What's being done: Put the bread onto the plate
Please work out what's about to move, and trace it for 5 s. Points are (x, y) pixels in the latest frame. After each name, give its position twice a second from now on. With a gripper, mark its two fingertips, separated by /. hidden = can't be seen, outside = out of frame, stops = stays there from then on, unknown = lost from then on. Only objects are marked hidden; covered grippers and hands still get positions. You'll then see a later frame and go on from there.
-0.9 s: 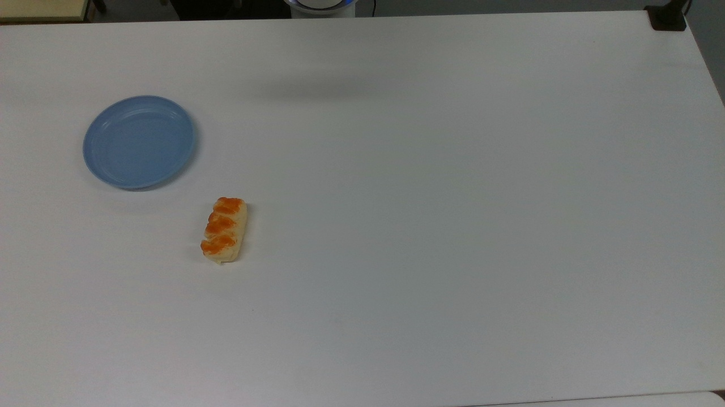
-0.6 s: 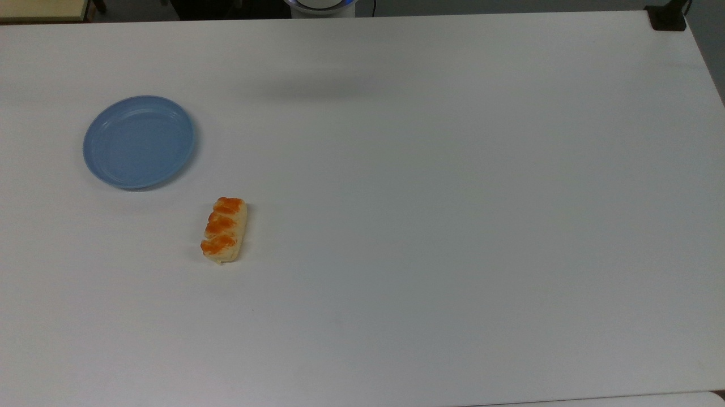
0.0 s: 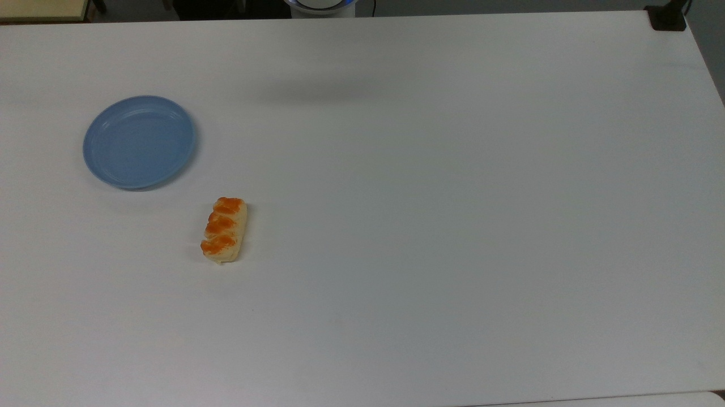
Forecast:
golden bread roll: (224, 230) (224, 230) (224, 230) (224, 230) (219, 230) (185, 197) (150, 155) (138, 143) stops
black robot gripper: outside outside (189, 130)/(255, 139) (196, 177)/(257, 188) (201, 212)/(242, 221) (173, 184)/(198, 189) (139, 143)/(156, 145) (125, 131)/(142, 133) (108, 130)/(152, 132) (92, 107)/(149, 115) (103, 30)/(162, 42)

